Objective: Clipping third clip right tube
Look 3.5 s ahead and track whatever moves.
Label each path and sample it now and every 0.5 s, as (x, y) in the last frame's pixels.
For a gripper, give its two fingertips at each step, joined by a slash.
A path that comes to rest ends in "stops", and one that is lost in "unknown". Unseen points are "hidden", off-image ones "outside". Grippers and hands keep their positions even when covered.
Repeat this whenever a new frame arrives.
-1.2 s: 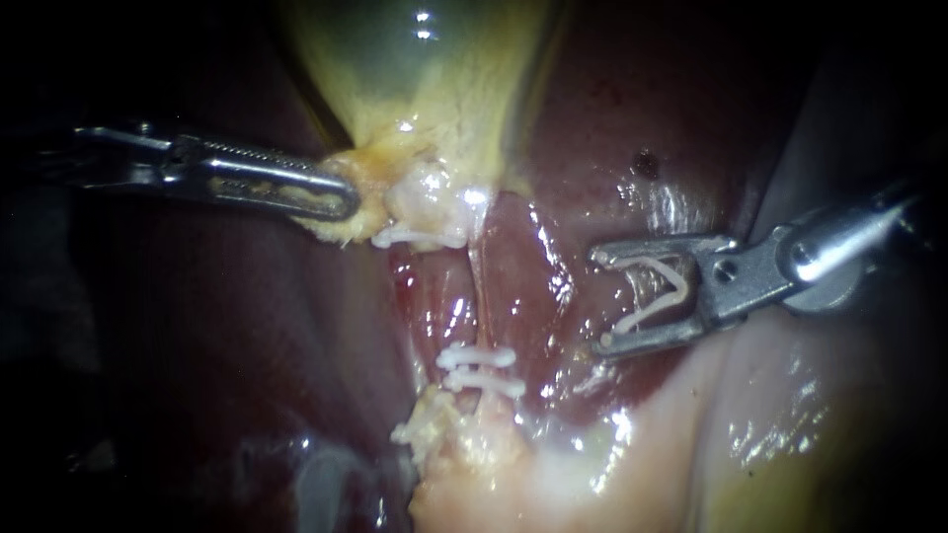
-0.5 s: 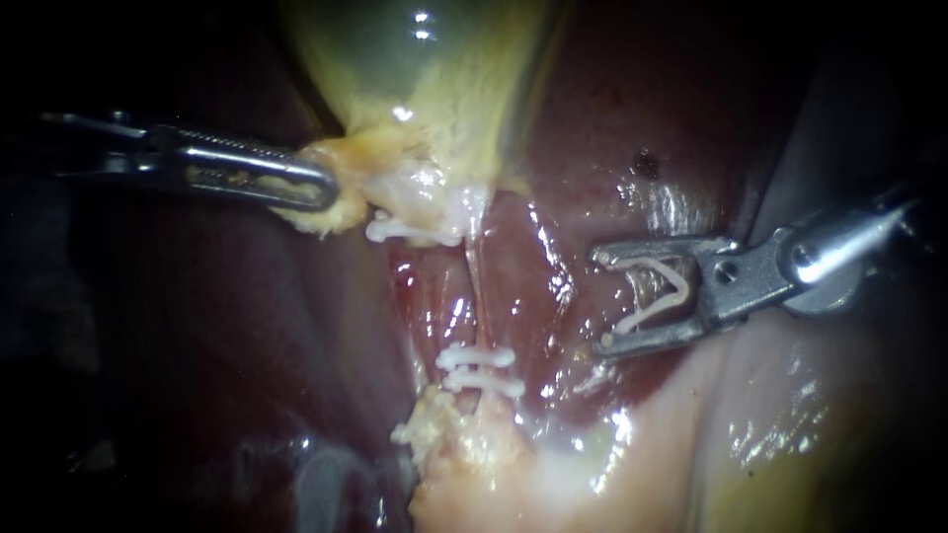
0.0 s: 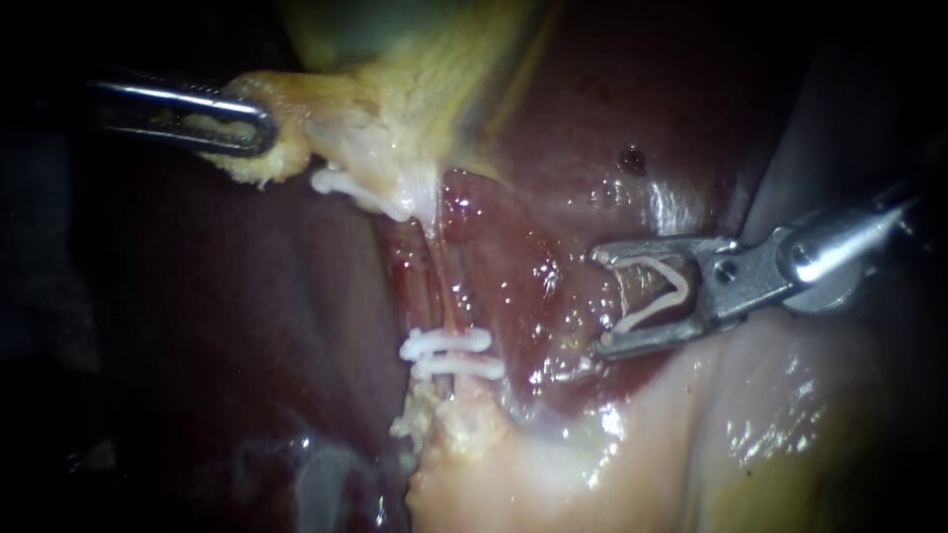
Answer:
white surgical clip: (647, 292) (571, 278) (500, 266) (456, 263) (424, 266) (419, 266) (419, 257) (419, 250)
right gripper: (594, 255)/(594, 351) (524, 242)/(513, 329) (460, 232)/(439, 310) (418, 233)/(398, 304) (382, 239)/(363, 311) (369, 237)/(358, 312) (367, 243)/(362, 289) (366, 247)/(364, 269)

